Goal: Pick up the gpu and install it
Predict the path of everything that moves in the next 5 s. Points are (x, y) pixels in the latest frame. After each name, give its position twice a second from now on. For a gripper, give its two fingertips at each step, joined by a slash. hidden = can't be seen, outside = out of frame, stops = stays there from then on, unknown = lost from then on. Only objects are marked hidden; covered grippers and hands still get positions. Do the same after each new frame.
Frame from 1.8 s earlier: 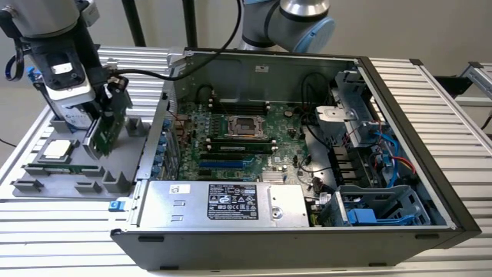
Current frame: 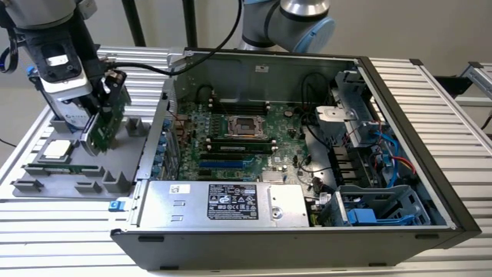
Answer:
green graphics card: (105, 122) (105, 120) (104, 119) (103, 117) (103, 115) (102, 114) (101, 112) (100, 110) (99, 109) stops
gripper: (101, 120)/(101, 120) (100, 118)/(100, 118) (100, 117)/(100, 117) (99, 116)/(99, 116) (98, 114)/(98, 114) (97, 112)/(97, 112) (96, 110)/(96, 110) (96, 109)/(96, 109) (95, 107)/(95, 107) stops

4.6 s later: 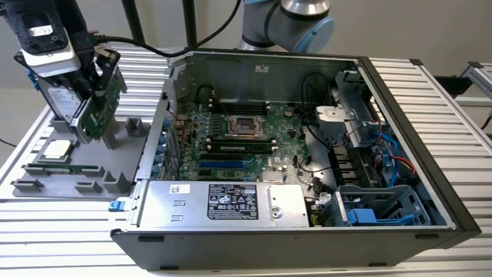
green graphics card: (98, 107) (98, 106) (98, 104) (97, 102) (96, 101) (94, 98) (93, 96) (92, 93) (91, 91) (90, 89) (89, 87)
gripper: (94, 105)/(94, 105) (93, 104)/(93, 104) (93, 102)/(93, 102) (92, 101)/(92, 101) (91, 99)/(91, 99) (90, 97)/(90, 97) (89, 95)/(89, 95) (88, 93)/(88, 93) (87, 91)/(87, 91) (86, 88)/(86, 88) (85, 86)/(85, 86)

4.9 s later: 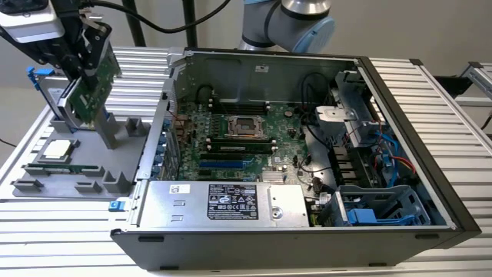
green graphics card: (89, 87) (88, 85) (87, 83) (86, 80) (85, 77) (84, 75) (82, 72) stops
gripper: (85, 86)/(85, 86) (84, 84)/(84, 84) (83, 82)/(83, 82) (82, 79)/(82, 79) (80, 77)/(80, 77) (79, 74)/(79, 74) (78, 71)/(78, 71) stops

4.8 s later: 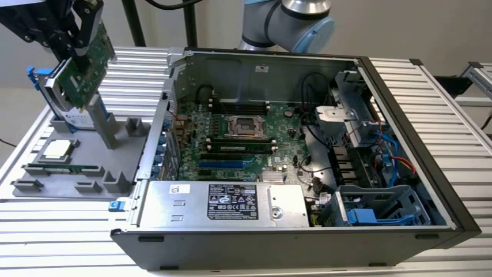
green graphics card: (81, 68) (84, 69) (88, 70) (93, 70) (98, 71) (102, 72) (106, 72) (111, 73) (116, 73) (121, 74) (125, 75)
gripper: (77, 68)/(77, 68) (80, 68)/(80, 68) (85, 68)/(85, 68) (90, 69)/(90, 69) (95, 69)/(95, 69) (100, 69)/(100, 69) (105, 69)/(105, 69) (110, 69)/(110, 69) (114, 69)/(114, 69) (119, 69)/(119, 69) (124, 70)/(124, 70)

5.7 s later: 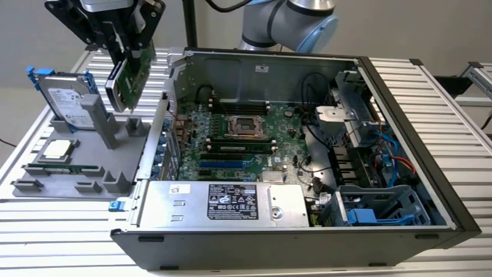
green graphics card: (131, 75) (135, 76) (140, 76) (145, 76) (148, 77) (153, 78) (157, 78) (160, 78) (164, 78) (168, 78) (171, 78)
gripper: (130, 70)/(130, 70) (134, 70)/(134, 70) (139, 70)/(139, 70) (144, 70)/(144, 70) (148, 70)/(148, 70) (153, 70)/(153, 70) (157, 70)/(157, 70) (161, 71)/(161, 71) (165, 71)/(165, 71) (170, 71)/(170, 71) (173, 71)/(173, 71)

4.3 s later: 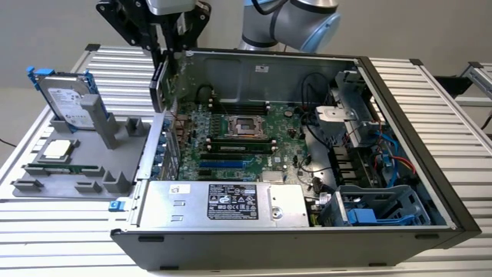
green graphics card: (166, 78) (170, 78) (172, 78) (173, 78) (173, 78) (174, 79) (176, 79) (179, 79) (183, 79) (186, 80) (190, 80)
gripper: (168, 71)/(168, 71) (172, 71)/(172, 71) (174, 71)/(174, 71) (174, 71)/(174, 71) (175, 71)/(175, 71) (176, 71)/(176, 71) (179, 71)/(179, 71) (182, 71)/(182, 71) (185, 71)/(185, 71) (189, 71)/(189, 71) (193, 71)/(193, 71)

